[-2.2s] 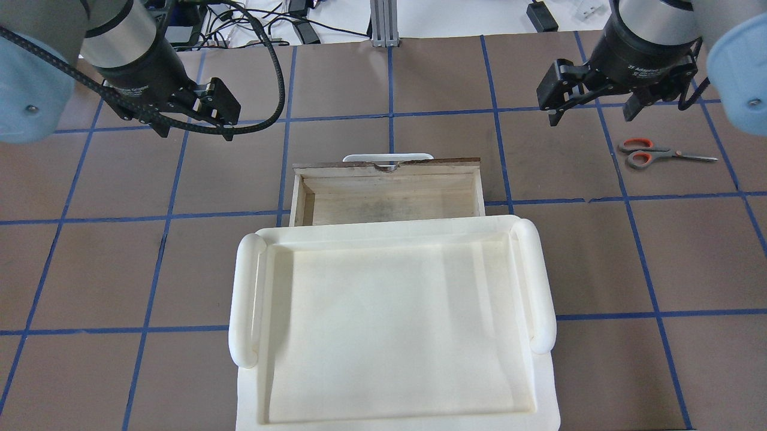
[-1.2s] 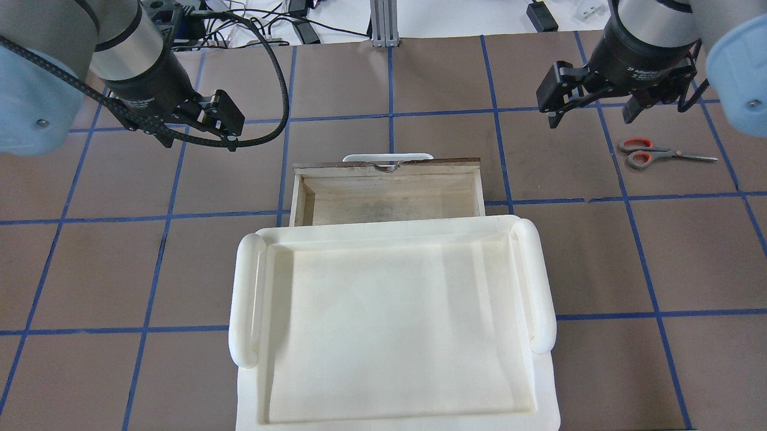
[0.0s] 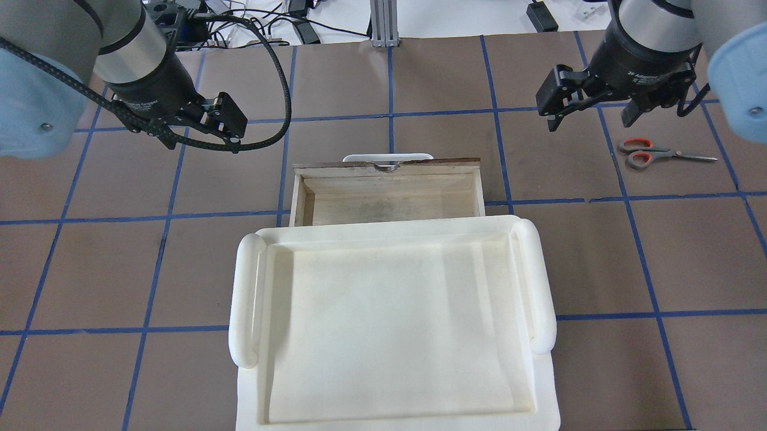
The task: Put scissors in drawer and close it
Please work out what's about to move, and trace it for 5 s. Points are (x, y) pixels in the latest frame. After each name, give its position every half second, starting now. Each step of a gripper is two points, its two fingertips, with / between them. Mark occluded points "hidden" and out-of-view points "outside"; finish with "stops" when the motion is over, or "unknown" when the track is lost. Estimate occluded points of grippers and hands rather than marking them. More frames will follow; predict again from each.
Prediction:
robot's right gripper: (555, 124)/(624, 120) (558, 126)/(627, 121) (558, 127)/(627, 123) (559, 125)/(628, 121) (557, 126)/(627, 123) (558, 131)/(627, 127) (569, 139)/(640, 133) (576, 148)/(647, 142) (574, 159)/(645, 153) (597, 162)/(656, 144) (663, 161)/(693, 131)

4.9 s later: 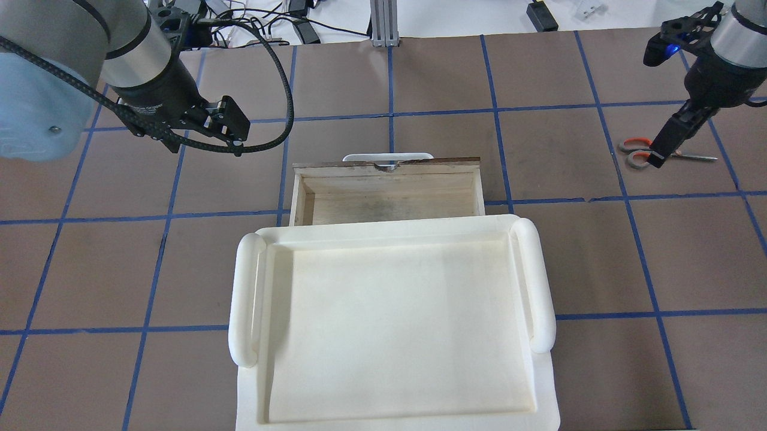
orange-handled scissors: (662, 153) (662, 153) (662, 153) (662, 153) (662, 153) (662, 154) (662, 155) (662, 158) (671, 150) (672, 139) (585, 134)
robot's right gripper: (654, 162)/(690, 134) (695, 170)/(704, 135) (700, 176)/(695, 140) (692, 174)/(681, 138) (686, 174)/(675, 142) (684, 169)/(674, 140) (685, 169)/(678, 144) (683, 163)/(680, 151) (690, 156)/(686, 145) (687, 138)/(682, 125) (609, 124)/(601, 111)

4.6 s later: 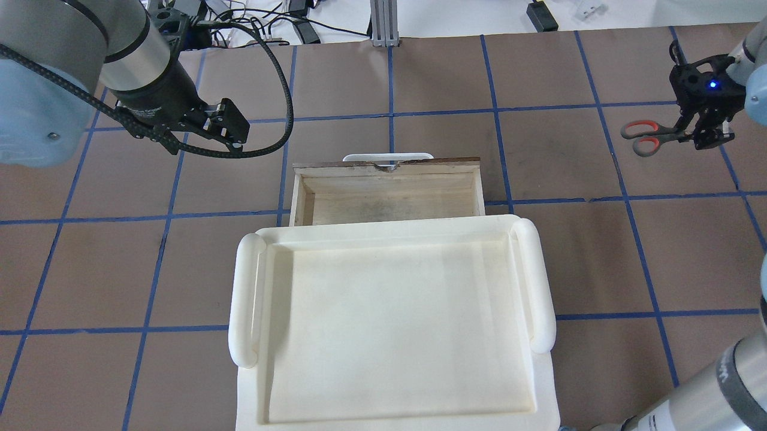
orange-handled scissors: (669, 136) (549, 133) (461, 146) (402, 179) (382, 203) (379, 215) stops
robot's right gripper: (669, 131)/(663, 118) (581, 126)/(573, 112) (486, 148)/(481, 133) (422, 183)/(420, 167) (397, 207)/(396, 192) (396, 214)/(394, 186) (404, 194)/(422, 142) (446, 158)/(498, 120) (469, 136)/(534, 113) (517, 113)/(585, 101) (527, 108)/(596, 98)

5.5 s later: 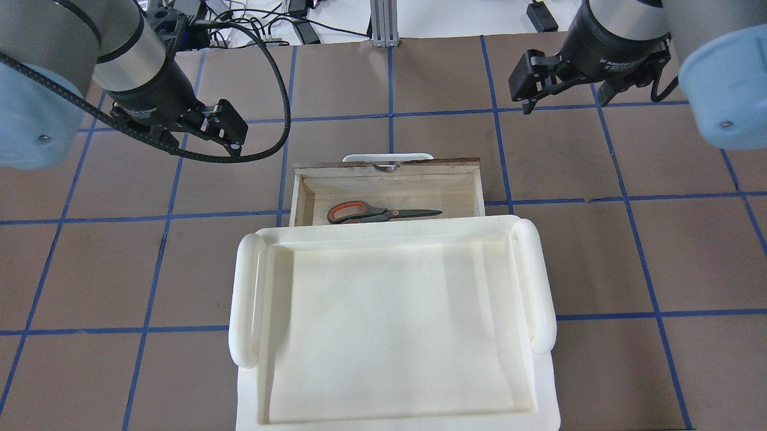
robot's left gripper: (179, 151)/(237, 154) (182, 150)/(239, 153) (196, 149)/(252, 150) (233, 135)/(287, 137) (229, 135)/(285, 138) (222, 142)/(278, 144) (232, 138)/(287, 140) (270, 104)/(320, 103) (284, 77)/(331, 75) (306, 90)/(350, 88) (323, 118)/(365, 114)

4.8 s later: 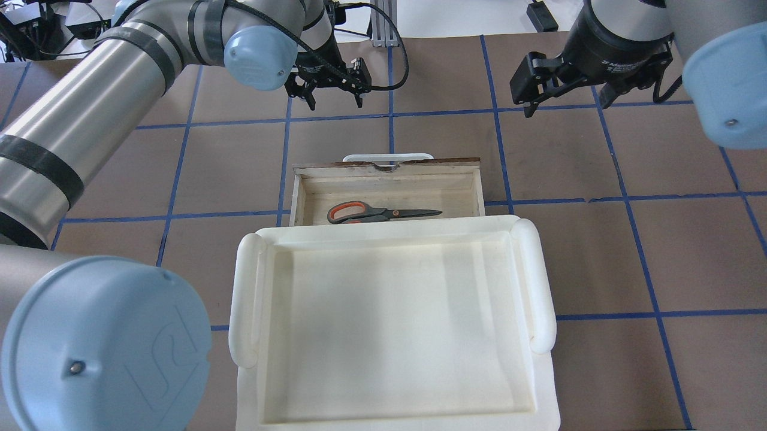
orange-handled scissors: (379, 214) (379, 214) (379, 214) (379, 214) (378, 216) (377, 220) (376, 230) (376, 231) hidden hidden hidden
wooden drawer with white handle: (387, 199) (387, 199) (387, 199) (387, 199) (386, 201) (386, 205) (384, 214) (383, 219) (382, 238) (383, 256) hidden
robot's left gripper: (314, 105)/(358, 102) (331, 138)/(373, 135) (334, 159)/(377, 154) (330, 165)/(373, 159) (325, 166)/(369, 160) (325, 169)/(370, 162) (326, 177)/(371, 171) (326, 190)/(372, 185) (323, 202)/(370, 197) (317, 216)/(365, 211) (311, 229)/(362, 224)

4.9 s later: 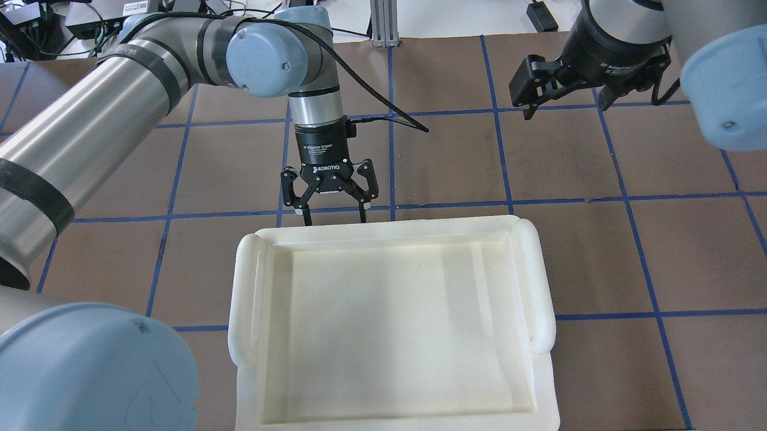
robot's left gripper: (312, 227)/(362, 223) (312, 236)/(363, 231) (308, 245)/(360, 239) (306, 251)/(359, 245) (305, 255)/(358, 250) (303, 256)/(357, 251) (305, 247)/(358, 241) (293, 210)/(344, 200) (262, 160)/(314, 151) (233, 117)/(289, 107) (209, 121)/(268, 113)

